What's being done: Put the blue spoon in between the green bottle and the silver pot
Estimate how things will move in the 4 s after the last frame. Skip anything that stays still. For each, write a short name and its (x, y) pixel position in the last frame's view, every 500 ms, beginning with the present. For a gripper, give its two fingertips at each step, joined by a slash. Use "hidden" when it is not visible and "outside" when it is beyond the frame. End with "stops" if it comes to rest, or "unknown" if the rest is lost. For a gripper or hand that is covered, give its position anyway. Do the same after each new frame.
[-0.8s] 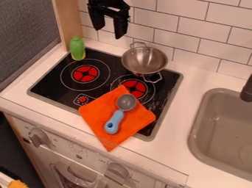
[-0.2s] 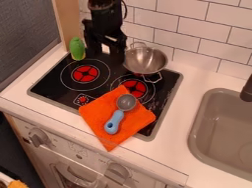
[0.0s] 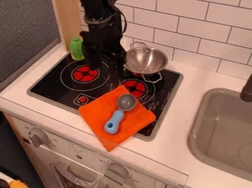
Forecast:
blue-handled spoon: (120, 113) (120, 113) (119, 113) (118, 111) (113, 84) (102, 57) (103, 57) (108, 61) (108, 62)
black robot gripper: (93, 69)/(116, 80) (100, 92)/(121, 107) (106, 110)/(123, 124) (109, 116)/(119, 124) (105, 88)/(114, 94) (94, 62)/(104, 66) (95, 62)/(106, 67) (97, 60)/(112, 66) (91, 53)/(112, 62)

